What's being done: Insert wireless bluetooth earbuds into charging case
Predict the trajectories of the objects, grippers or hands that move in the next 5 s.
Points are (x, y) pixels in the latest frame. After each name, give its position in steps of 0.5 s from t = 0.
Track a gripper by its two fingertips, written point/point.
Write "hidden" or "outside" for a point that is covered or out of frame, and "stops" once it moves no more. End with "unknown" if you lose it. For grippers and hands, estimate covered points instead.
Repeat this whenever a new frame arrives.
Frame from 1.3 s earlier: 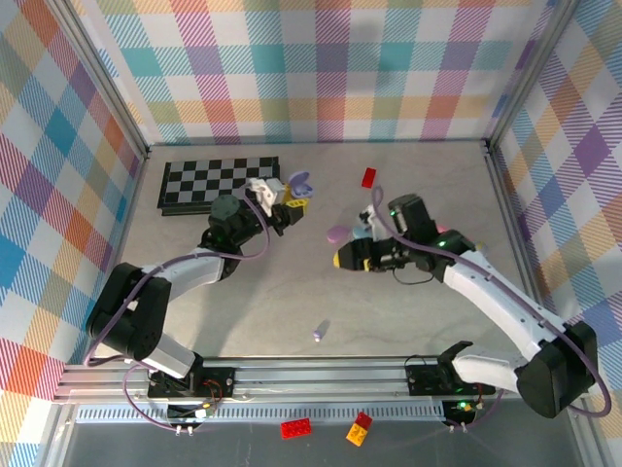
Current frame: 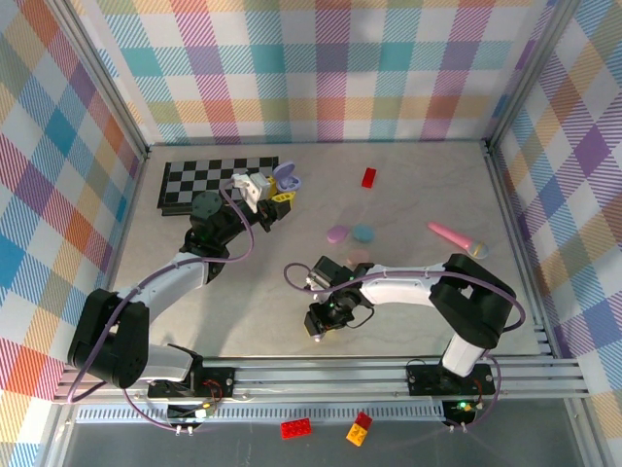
lavender earbud charging case: (287, 178) (287, 178) (287, 182) (296, 202) (308, 221) (311, 225) (312, 226) (312, 226) (313, 226) (314, 226) (312, 219)
small lavender earbud: (318, 336) (316, 338) (319, 331) hidden (330, 239) (323, 235) (313, 230) (311, 230) (311, 231) (312, 232) hidden
robot's left gripper: (286, 182)/(294, 191) (286, 181)/(294, 191) (286, 186)/(294, 195) (296, 207)/(302, 217) (309, 225)/(314, 236) (313, 230)/(317, 241) (314, 229)/(318, 241) (314, 229)/(318, 240) (314, 229)/(318, 240) (315, 230)/(318, 241) (313, 216)/(318, 227)
robot's right gripper: (310, 329)/(318, 327) (311, 332)/(317, 329) (316, 322)/(321, 319) (338, 255)/(343, 253) (331, 215)/(336, 212) (325, 220)/(330, 217) (322, 221)/(327, 218) (319, 222)/(327, 216) (329, 210)/(350, 201) (314, 202)/(334, 199) (326, 206)/(343, 209)

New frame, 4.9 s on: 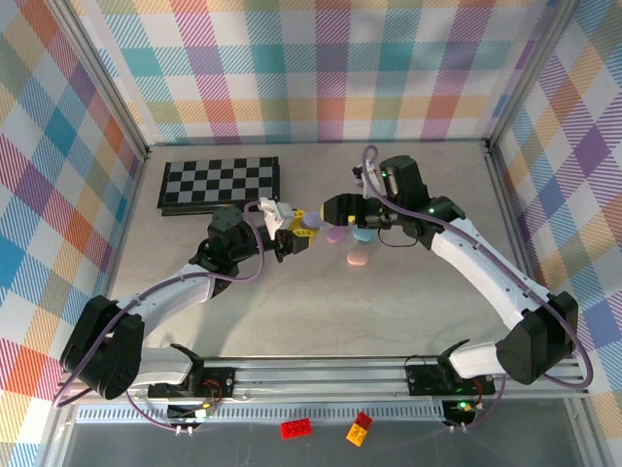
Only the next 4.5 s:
lavender earbud charging case: (312, 221) (312, 210) (314, 214) (331, 234) (352, 280) (359, 284) (362, 286) stops
robot's left gripper: (313, 220)/(318, 231) (314, 209)/(319, 220) (314, 206)/(320, 222) (303, 214)/(318, 250) (312, 252)/(322, 287) (312, 252)/(323, 286) (247, 215)/(278, 234) (206, 227)/(240, 233) (201, 230)/(233, 232) (200, 228)/(233, 229)
robot's right gripper: (324, 208)/(344, 208) (316, 199)/(321, 207) (315, 199)/(316, 203) (336, 226)/(339, 228) (355, 272)/(360, 274) (359, 272)/(376, 278) (386, 222)/(421, 223) (422, 234)/(456, 237) (413, 225)/(446, 225) (413, 224)/(445, 224)

